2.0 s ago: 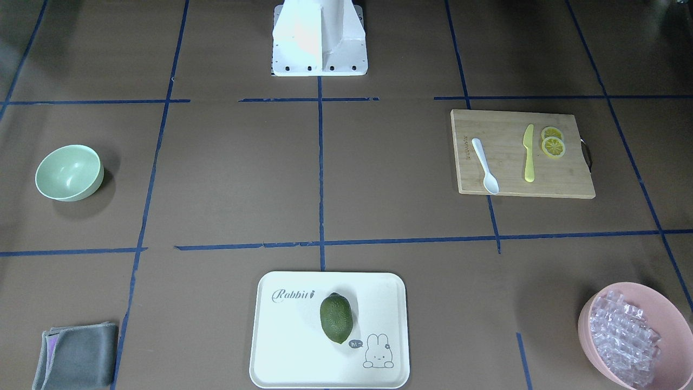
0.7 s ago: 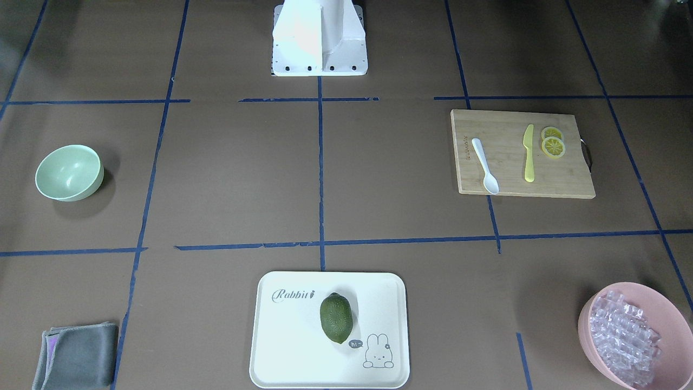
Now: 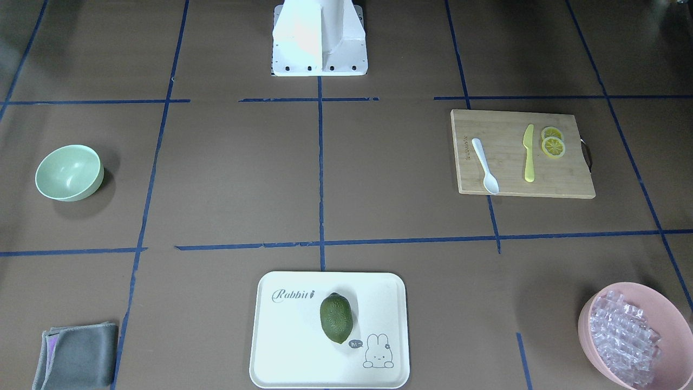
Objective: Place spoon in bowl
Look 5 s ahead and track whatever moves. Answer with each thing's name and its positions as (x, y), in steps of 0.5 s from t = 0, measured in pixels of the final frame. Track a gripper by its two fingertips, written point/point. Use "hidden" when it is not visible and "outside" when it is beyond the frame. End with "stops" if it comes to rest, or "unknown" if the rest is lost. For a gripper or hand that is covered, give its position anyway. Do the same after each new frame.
mint green bowl: (69, 173) (69, 173) (69, 173) (69, 173) (69, 173) (69, 173) (72, 172) (78, 171) (145, 167) (215, 161) (291, 150)
robot's right gripper: outside outside outside outside (31, 174)/outside (53, 177)/(17, 179) (52, 181)/(32, 182) (53, 175)/(51, 175) (97, 170)/(95, 170) (210, 167)/(209, 167) (284, 149)/(282, 150)

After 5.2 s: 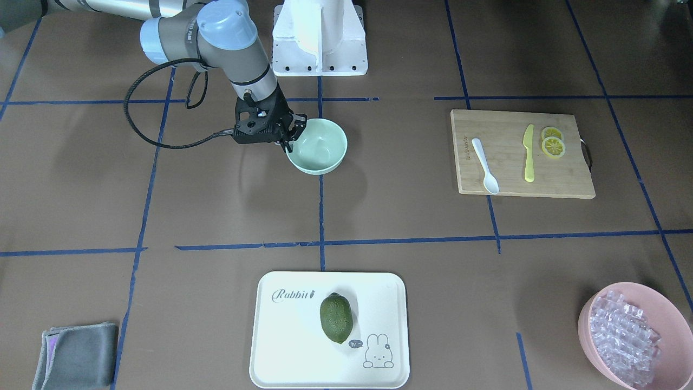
white plastic spoon: (485, 168) (485, 168) (485, 168) (485, 168) (485, 168) (485, 168) (485, 168) (485, 168) (485, 167) (487, 160) (489, 154)
robot's left gripper: outside outside outside outside (639, 114)/(599, 112) (536, 139)/(499, 141) (501, 163)/(468, 166) (499, 165)/(469, 168) (496, 165)/(470, 168) (490, 165)/(477, 167) (489, 157)/(483, 158)
robot's right gripper: (289, 147)/(287, 148) (291, 150)/(287, 150) (305, 147)/(280, 149) (283, 144)/(243, 144) (197, 156)/(148, 159) (86, 165)/(30, 173) (14, 157)/outside (7, 156)/outside stops

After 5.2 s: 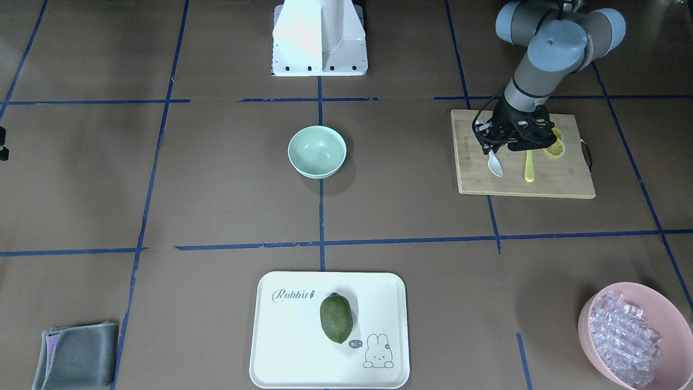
white plastic spoon: (489, 152) (427, 143) (364, 135) (328, 133) (322, 138) (317, 141) stops
robot's left gripper: (487, 149)/(482, 149) (430, 130)/(424, 130) (344, 123)/(338, 123) (326, 131)/(320, 132) (319, 131)/(313, 131) (329, 129)/(306, 130) (371, 127)/(333, 129) (486, 121)/(444, 119) (613, 123)/(568, 121) outside/(678, 125) outside
robot's right gripper: (6, 156)/outside outside outside outside outside outside outside outside outside stops

